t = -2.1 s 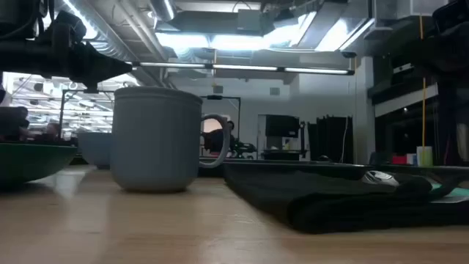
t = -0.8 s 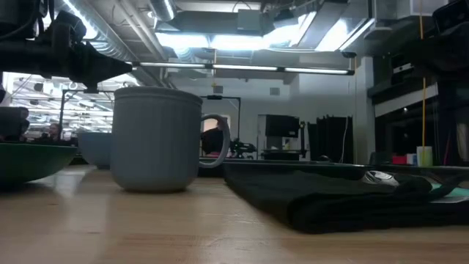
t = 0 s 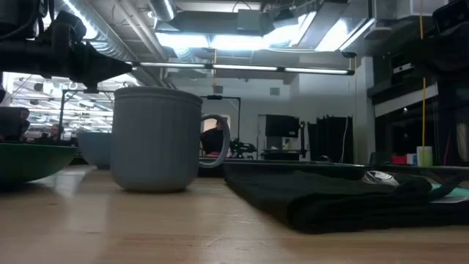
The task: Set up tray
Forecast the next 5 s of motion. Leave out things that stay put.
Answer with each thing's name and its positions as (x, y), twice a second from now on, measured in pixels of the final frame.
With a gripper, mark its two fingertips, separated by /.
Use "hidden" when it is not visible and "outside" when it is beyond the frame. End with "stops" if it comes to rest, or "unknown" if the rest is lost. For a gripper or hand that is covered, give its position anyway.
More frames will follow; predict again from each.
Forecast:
robot's left gripper: (130, 69)/(130, 68) (130, 69)/(130, 68) (130, 69)/(130, 68) (130, 69)/(130, 68) (130, 69)/(130, 68) (130, 69)/(130, 68) (130, 69)/(130, 68) (129, 61)/(129, 61) (141, 57)/(141, 57) (154, 54)/(154, 54) (156, 59)/(156, 59)
robot's right gripper: (400, 51)/(399, 51) (400, 51)/(399, 51) (400, 51)/(399, 51) (400, 51)/(399, 51) (400, 51)/(399, 51) (400, 51)/(399, 51) (384, 63)/(383, 63) (371, 64)/(371, 64) (366, 54)/(366, 55) (349, 55)/(349, 55) (334, 71)/(334, 71)

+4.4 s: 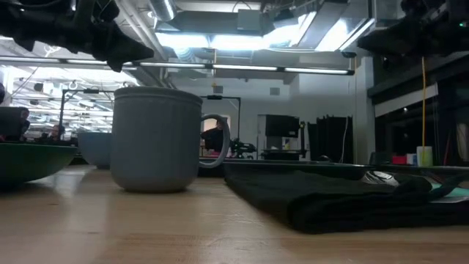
robot's left gripper: (153, 54)/(153, 54) (154, 63)/(154, 63) (164, 44)/(164, 44) (177, 38)/(177, 38) outside (153, 19)/(153, 19) (163, 29)/(164, 23) (162, 64)/(165, 48) (162, 103)/(165, 95) (167, 108)/(169, 103) (149, 118)/(148, 117)
robot's right gripper: (354, 47)/(354, 47) (335, 71)/(334, 71) (333, 66)/(333, 66) (334, 66)/(333, 66) (335, 72)/(335, 73) (336, 77)/(336, 78) stops

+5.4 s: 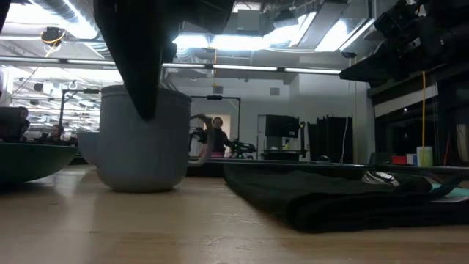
gray mug: (148, 139) (147, 115) (167, 44) (172, 51) (180, 72) (180, 99) (187, 113) (194, 115) (191, 125) (194, 134) (195, 140)
robot's left gripper: (148, 116)/(147, 116) (140, 88)/(139, 87) (152, 6)/(152, 5) (162, 15)/(162, 15) (166, 61)/(166, 61) (172, 87)/(171, 87) (181, 103)/(181, 103) (186, 106)/(186, 106) (183, 115)/(183, 115) (184, 127)/(184, 127) (190, 127)/(190, 127)
robot's right gripper: (336, 78)/(336, 78) (337, 78)/(336, 78) (337, 79)/(336, 79) (337, 79)/(336, 79) (338, 83)/(338, 83) (337, 79)/(336, 79) (331, 86)/(331, 86) (325, 81)/(325, 81) (325, 80)/(325, 80) (325, 86)/(325, 86) (325, 88)/(325, 88)

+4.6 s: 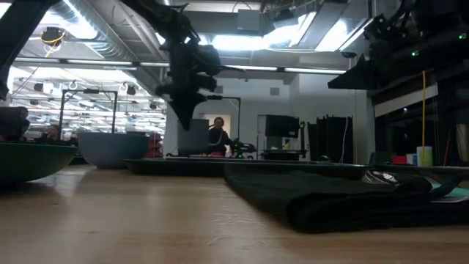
gray mug: (195, 136) (195, 141) (196, 146) stops
robot's left gripper: (187, 128)/(187, 128) (190, 127)/(190, 127) (189, 137)/(188, 138) (191, 137)/(191, 137) (190, 137)/(189, 137) (191, 137)/(189, 137) (193, 130)/(190, 131) (195, 110)/(192, 111) (193, 99)/(192, 99) (187, 104)/(187, 104) (171, 94)/(171, 94)

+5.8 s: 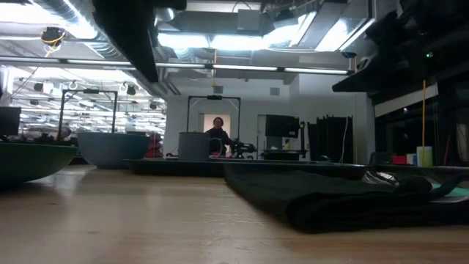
green plate: (26, 163) (26, 163) (26, 163) (26, 163) (26, 163) (26, 163) (26, 163) (32, 161) (48, 142) (71, 98) (102, 59)
robot's left gripper: (154, 82)/(154, 82) (99, 61)/(99, 61) (10, 67)/(10, 67) (9, 94)/(11, 92) (39, 98)/(48, 94) (12, 147)/(18, 150) (11, 158)/(17, 163) (3, 167)/(6, 170) (5, 161)/(5, 161) (76, 62)/(76, 62) (91, 16)/(91, 16)

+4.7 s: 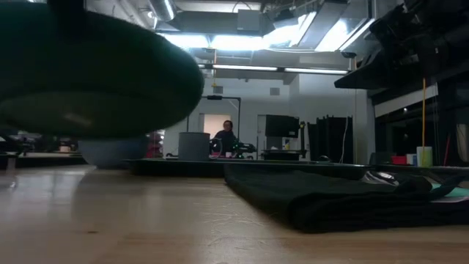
green plate: (81, 71) (116, 51) (163, 60) (185, 66) (193, 79) (198, 106) (199, 129) (203, 143) (202, 149) (201, 154) (201, 158)
robot's left gripper: (76, 37)/(76, 37) (97, 20)/(96, 20) (134, 36)/(133, 35) (158, 45)/(158, 45) (172, 57)/(172, 57) (189, 92)/(189, 92) (186, 109)/(186, 109) (187, 136)/(187, 136) (189, 148)/(189, 148) (189, 148)/(188, 149) (192, 140)/(190, 141)

